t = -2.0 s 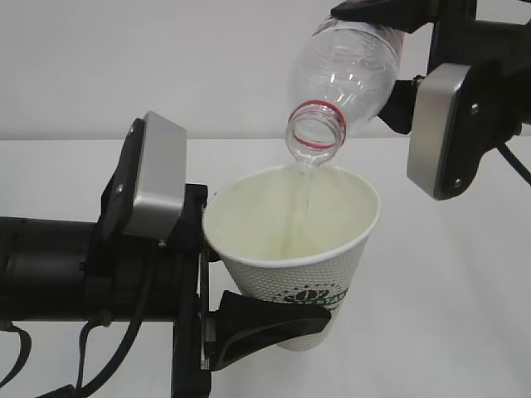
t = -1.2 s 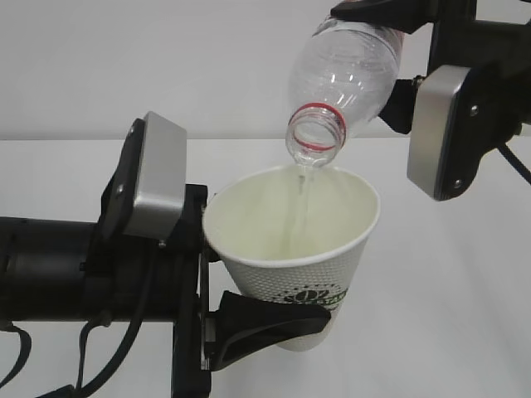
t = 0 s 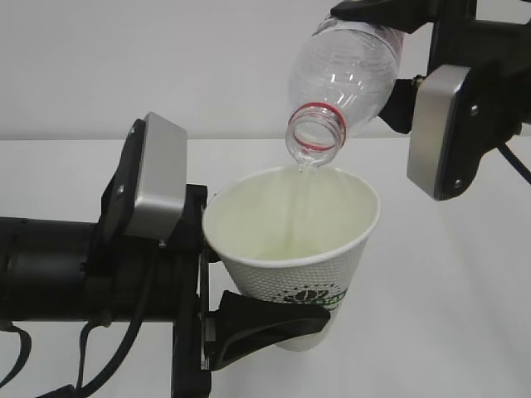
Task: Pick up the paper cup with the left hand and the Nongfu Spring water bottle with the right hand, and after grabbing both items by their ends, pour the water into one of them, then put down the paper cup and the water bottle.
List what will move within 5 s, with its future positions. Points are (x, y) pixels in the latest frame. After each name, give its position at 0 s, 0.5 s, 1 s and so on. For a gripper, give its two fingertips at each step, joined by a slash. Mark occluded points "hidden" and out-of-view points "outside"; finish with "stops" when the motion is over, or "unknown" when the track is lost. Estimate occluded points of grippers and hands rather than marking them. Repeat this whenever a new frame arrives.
robot's left gripper: (309, 250)/(326, 313) (309, 251)/(325, 313) (310, 258)/(324, 322) stops

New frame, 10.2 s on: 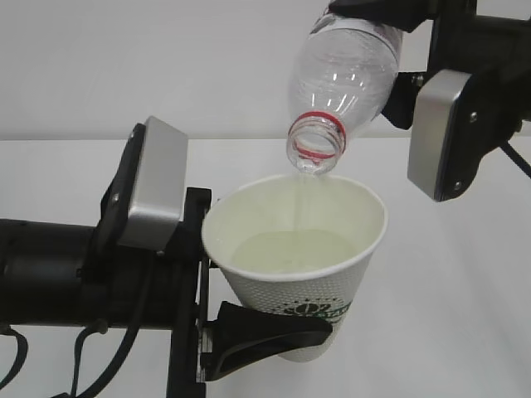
clear plastic water bottle: (348, 75) (348, 75) (348, 75) (348, 73) (348, 68) (350, 56) (352, 44) (353, 28) (354, 16) (357, 12) (366, 7)
robot's right gripper: (337, 68)/(338, 10) (337, 67)/(338, 9) (337, 67)/(337, 9) (337, 67)/(337, 9) (336, 67)/(339, 7) (330, 66)/(339, 2) (327, 66)/(340, 2) (325, 66)/(342, 3) (323, 65)/(344, 5) (322, 64)/(345, 6) (326, 65)/(352, 14)

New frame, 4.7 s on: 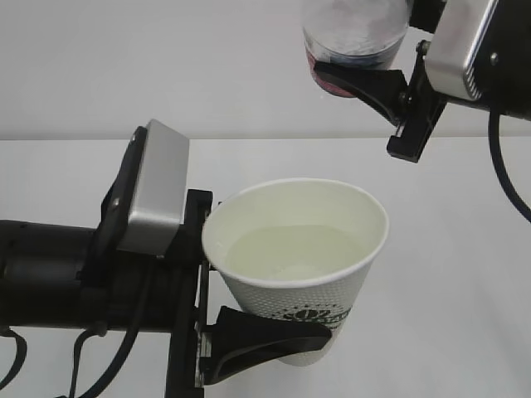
white paper cup with green logo: (295, 267) (295, 267) (295, 267) (295, 267) (295, 267) (295, 267) (293, 264) (289, 251) (278, 222) (246, 164) (200, 126)
clear plastic water bottle: (358, 10) (371, 5) (391, 4) (418, 5) (464, 12) (497, 49) (512, 68) (520, 94) (525, 114) stops
robot's left gripper: (314, 262)/(327, 330) (314, 262)/(327, 330) (314, 262)/(327, 330) (314, 262)/(327, 330) (312, 262)/(326, 329) (312, 262)/(326, 329) (312, 262)/(326, 328) (310, 255)/(326, 319) (290, 222)/(313, 272) (259, 159)/(290, 197) (210, 129)/(243, 157)
robot's right gripper: (323, 65)/(346, 9) (337, 66)/(364, 21) (355, 54)/(388, 18) (373, 53)/(409, 25) (427, 47)/(466, 26) (460, 89)/(499, 76) (474, 103)/(514, 95) (489, 131)/(529, 126) (486, 138)/(526, 134) (484, 142)/(524, 138) (484, 142)/(524, 138)

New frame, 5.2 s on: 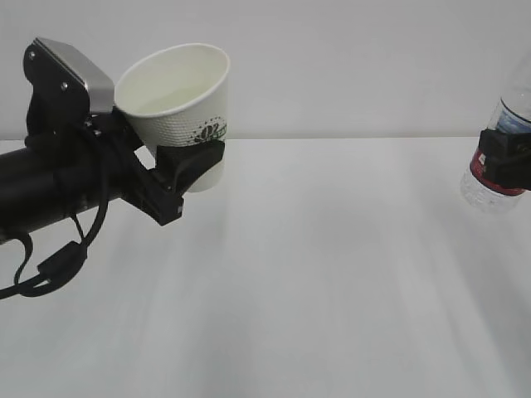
white paper cup with green logo: (177, 114) (132, 100) (90, 90) (51, 83) (15, 83) (1, 99) (8, 126) (15, 143) (23, 161) (28, 171) (30, 169)
clear plastic water bottle: (524, 118) (524, 118) (524, 118) (524, 118) (523, 118) (521, 120) (517, 123) (516, 125) (514, 128) stops
robot's left gripper: (188, 120)/(221, 146) (141, 104)/(176, 124) (97, 94)/(134, 110) (51, 87)/(89, 99) (10, 90)/(50, 96) outside/(28, 108) (6, 134)/(44, 136) (15, 151)/(51, 152) (19, 169)/(55, 168) (23, 181)/(58, 181) (27, 176)/(61, 175)
robot's right gripper: (484, 142)/(524, 138) (484, 142)/(524, 138) (484, 142)/(524, 137) (484, 142)/(524, 137) (484, 142)/(524, 137) (482, 146)/(522, 141) (478, 152)/(518, 147) (475, 157)/(515, 152) stops

